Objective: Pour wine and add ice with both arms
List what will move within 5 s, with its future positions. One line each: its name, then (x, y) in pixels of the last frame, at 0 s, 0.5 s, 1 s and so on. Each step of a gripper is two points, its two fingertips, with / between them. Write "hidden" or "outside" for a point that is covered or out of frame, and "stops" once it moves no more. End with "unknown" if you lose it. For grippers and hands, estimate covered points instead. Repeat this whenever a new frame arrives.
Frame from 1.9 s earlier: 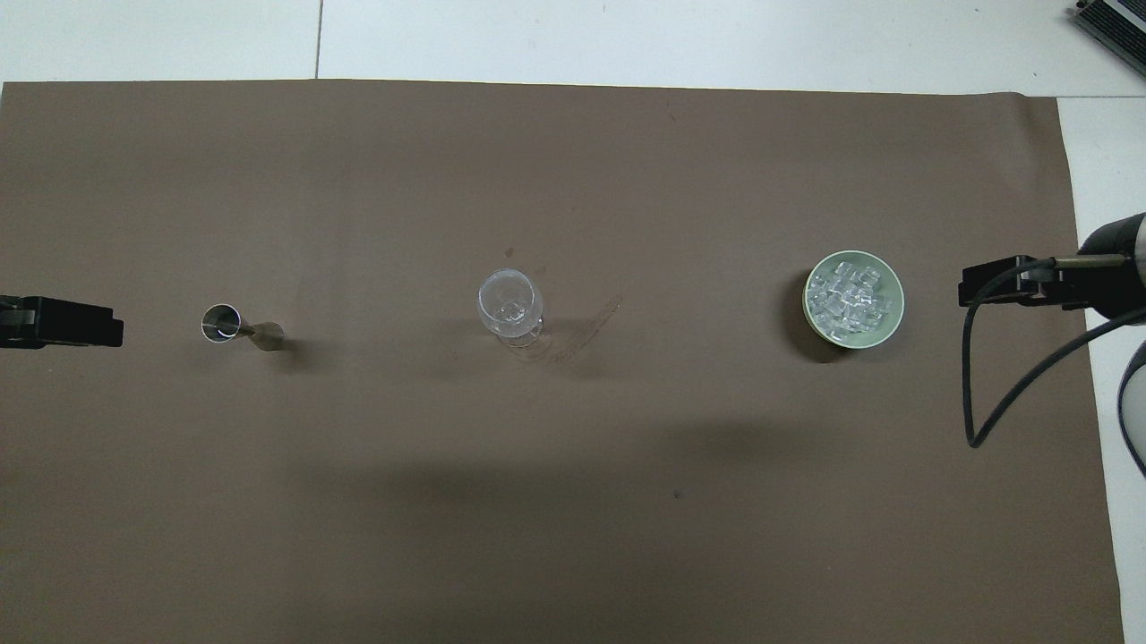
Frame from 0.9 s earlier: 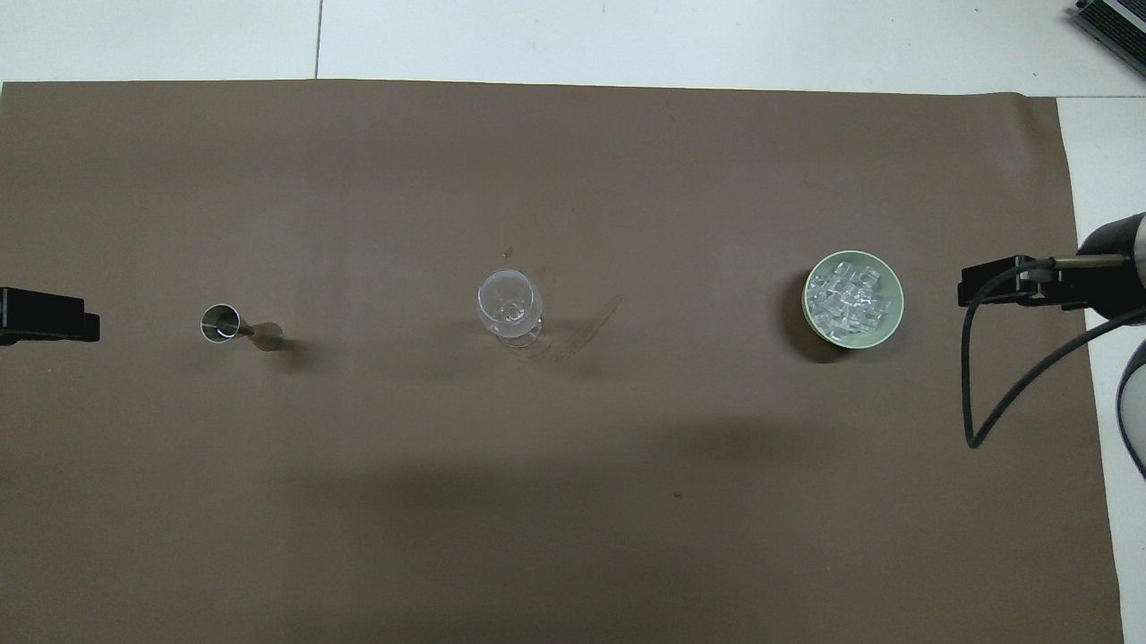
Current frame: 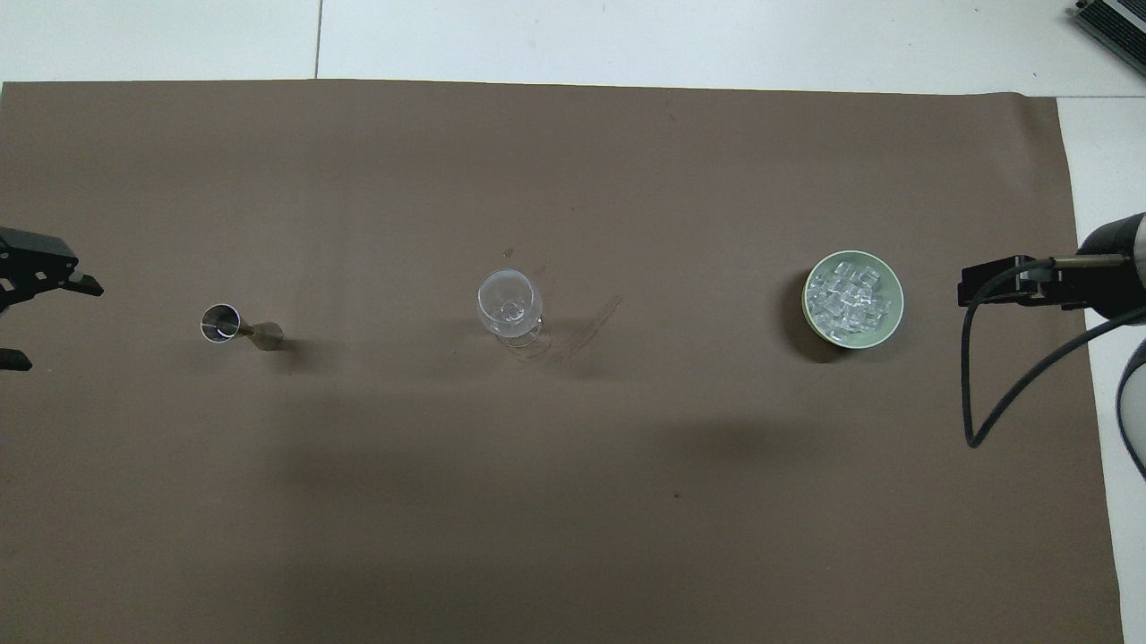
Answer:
robot's left gripper: (90, 290)/(22, 358) (78, 267)/(54, 354) (93, 267)/(84, 349) (157, 278)/(152, 351) (177, 287)/(179, 355) (205, 284)/(211, 349) (248, 289)/(252, 353) (250, 292)/(254, 356) (256, 302)/(259, 355) (257, 310)/(259, 351) (259, 323)/(260, 340)

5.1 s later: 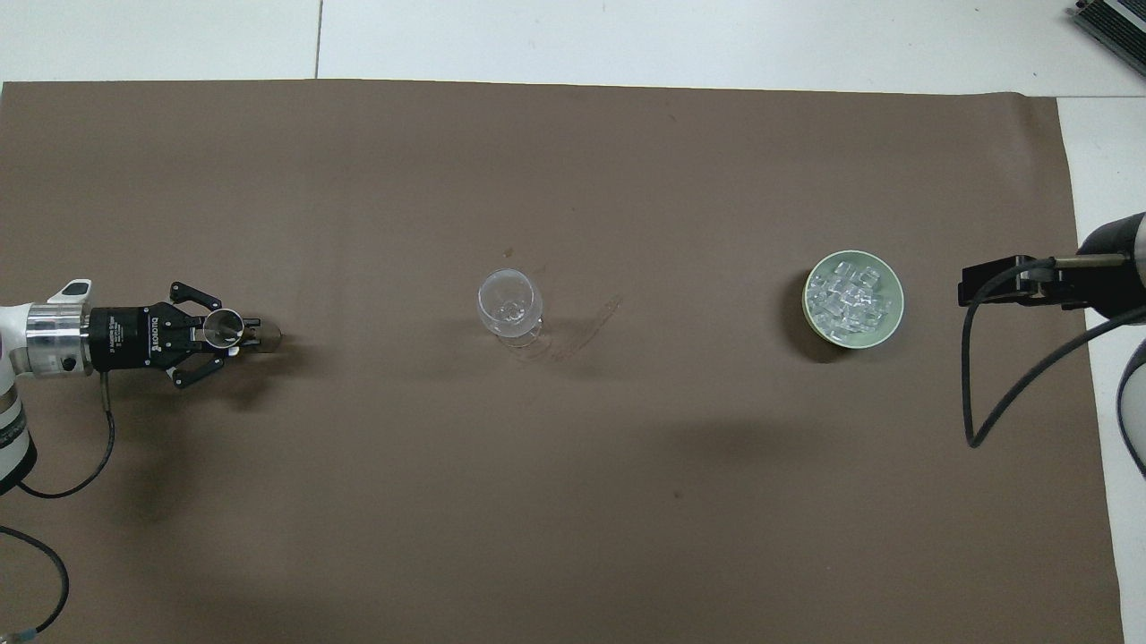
metal jigger: (244, 331) (240, 326) (233, 300) (274, 257) (345, 244) (386, 257) (421, 268) (448, 275) (463, 280) (466, 284) (473, 287)
robot's left gripper: (259, 323)/(260, 340) (258, 323)/(259, 339) (251, 292)/(252, 309) (289, 251)/(291, 269) (363, 238)/(365, 256) (399, 254)/(400, 273) (429, 263)/(430, 282) (451, 272)/(452, 291) (459, 278)/(459, 297) stops

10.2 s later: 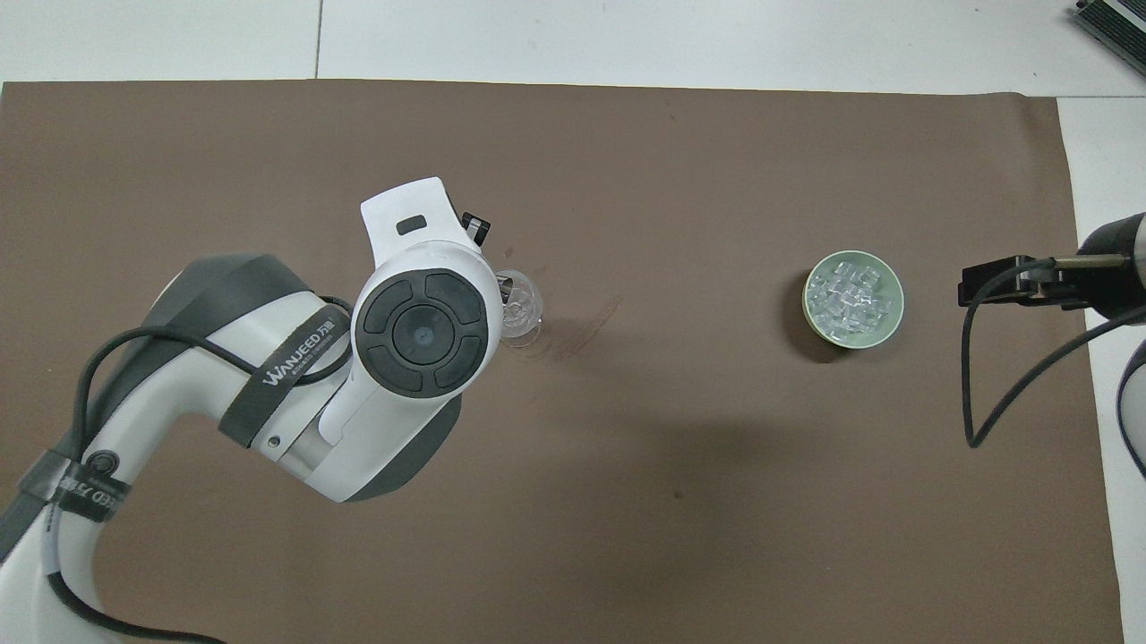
metal jigger: (491, 288) (492, 286) hidden hidden hidden hidden (475, 269) (408, 237) (334, 227) (288, 257) (261, 289)
robot's left gripper: (458, 263)/(450, 281) (456, 260)/(448, 278) (457, 247)/(448, 265) (468, 253)/(459, 270) (465, 257)/(456, 274) (464, 256)/(455, 273) (452, 251)/(447, 270) (403, 232)/(404, 252) (346, 226)/(349, 244) (296, 251)/(299, 268) (274, 280)/(277, 296)

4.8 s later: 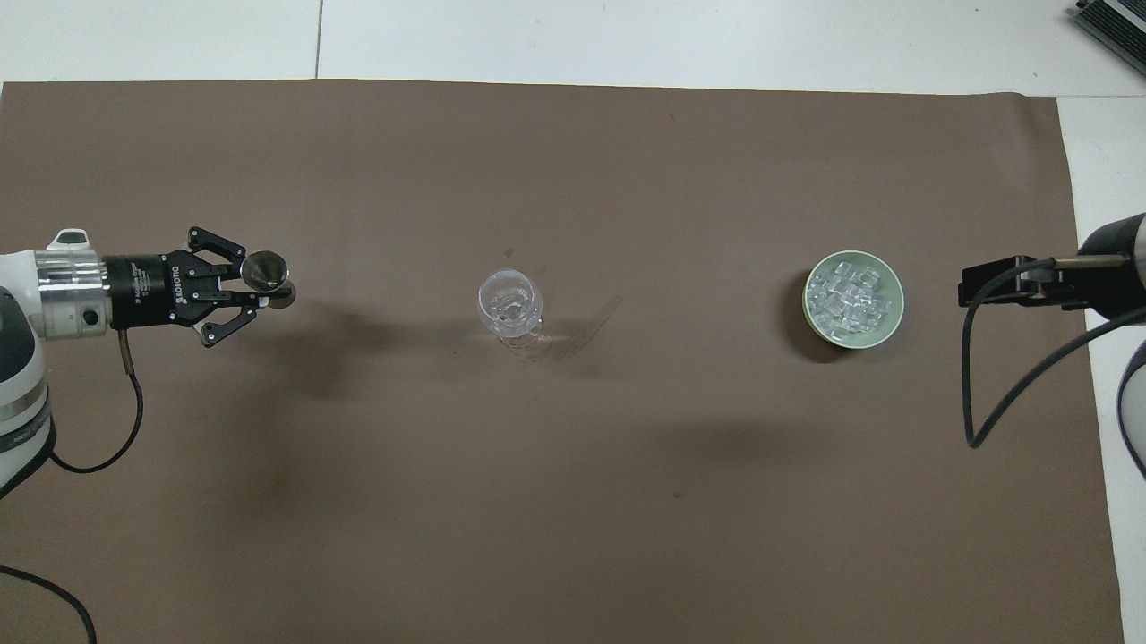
metal jigger: (272, 281) (247, 299) (266, 308) stops
robot's left gripper: (284, 272)/(288, 289) (262, 289)/(265, 305) (283, 299)/(287, 314) (286, 303)/(290, 318) (286, 303)/(292, 324) (258, 286)/(275, 347) (212, 290)/(223, 356) (157, 271)/(155, 342) (114, 251)/(80, 313) (74, 275)/(3, 300) (186, 305)/(107, 302)

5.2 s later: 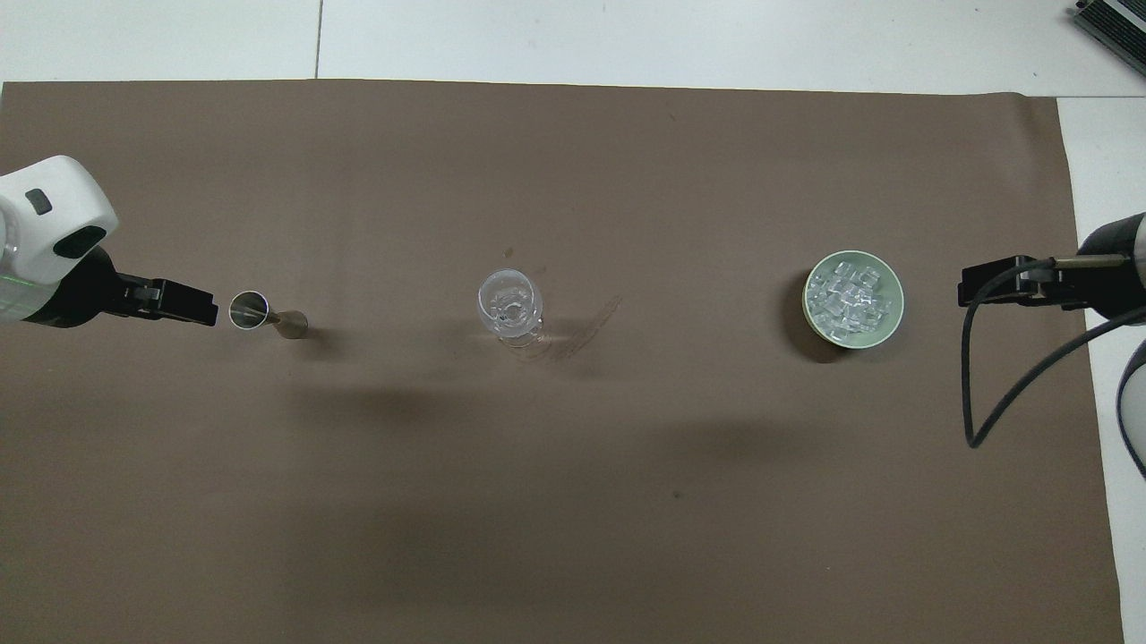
robot's left gripper: (210, 314)/(130, 307) (175, 334)/(85, 323) (116, 348)/(12, 335) (115, 348)/(11, 335) (126, 346)/(25, 334) (117, 343)/(15, 331) stops
robot's right gripper: (1064, 298)/(966, 294) (1064, 298)/(966, 294) (1064, 298)/(966, 294) (1064, 298)/(966, 294) (1064, 298)/(966, 294) (1064, 298)/(966, 294) (1064, 298)/(966, 294) (1069, 298)/(971, 294) (1091, 294)/(994, 286) (994, 276)/(914, 271) (917, 282)/(848, 280)

